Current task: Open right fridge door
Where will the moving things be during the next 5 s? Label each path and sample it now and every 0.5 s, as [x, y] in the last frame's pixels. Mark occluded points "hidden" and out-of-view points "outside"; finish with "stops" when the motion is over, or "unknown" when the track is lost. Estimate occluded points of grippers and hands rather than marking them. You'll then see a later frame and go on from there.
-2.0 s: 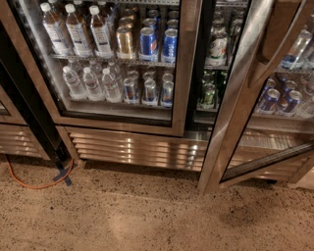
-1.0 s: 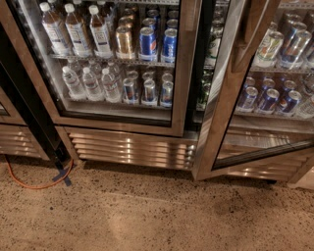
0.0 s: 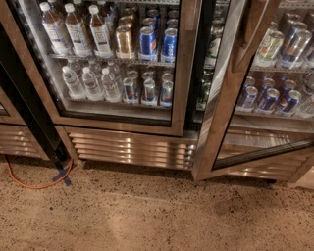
steel-framed glass fridge door: [262, 88] [267, 93] [273, 99] [279, 109] [281, 114] [282, 117] [284, 120] [283, 119] [283, 117] [284, 120] [285, 124]

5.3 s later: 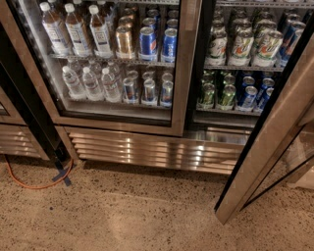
steel-framed glass fridge door: [286, 126] [285, 125] [286, 126] [286, 126] [286, 126] [285, 125] [285, 124] [285, 124] [284, 120] [281, 114] [280, 112]

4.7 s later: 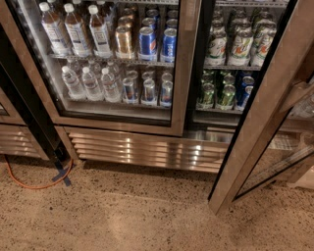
steel-framed glass fridge door: [281, 113] [280, 112] [280, 110] [281, 114] [281, 113] [281, 114] [283, 121] [286, 129] [286, 129] [286, 141] [285, 173]

